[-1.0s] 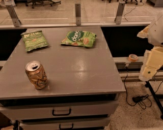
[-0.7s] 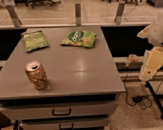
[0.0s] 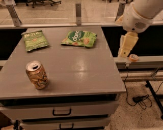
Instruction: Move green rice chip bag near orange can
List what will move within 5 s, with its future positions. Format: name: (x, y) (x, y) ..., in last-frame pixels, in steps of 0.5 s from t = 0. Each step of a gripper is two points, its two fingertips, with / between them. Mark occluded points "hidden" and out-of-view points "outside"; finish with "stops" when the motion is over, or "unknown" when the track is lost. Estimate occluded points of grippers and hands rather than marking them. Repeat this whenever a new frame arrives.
green Dang rice chip bag: (79, 39) (79, 39) (79, 39) (79, 39) (79, 39) (79, 39) (79, 38) (81, 35) (85, 27) (87, 19) (87, 19)
robot gripper with yellow fingers: (121, 58)/(116, 23) (106, 48)/(104, 18) (94, 43)/(96, 19) (89, 43)/(94, 22) (84, 43)/(91, 25) (82, 43)/(87, 31) (82, 40)/(85, 35) (84, 36)/(86, 32) (89, 27)/(91, 24) (92, 21)/(94, 17) (91, 21)/(93, 17)

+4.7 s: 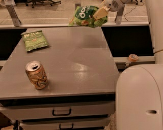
green Dang rice chip bag: (88, 17) (86, 21) (84, 25) (79, 35) (77, 54) (75, 55) (73, 57) (72, 58) (69, 59) stops
robot gripper with yellow fingers: (93, 18)/(94, 14) (91, 22)/(93, 18) (89, 26)/(91, 22) (86, 36)/(87, 31) (83, 54)/(85, 49) (81, 56)/(83, 51) (78, 59)/(81, 53) (78, 63)/(80, 51) (75, 71)/(77, 50) (78, 66)/(81, 42) (88, 52)/(95, 29)

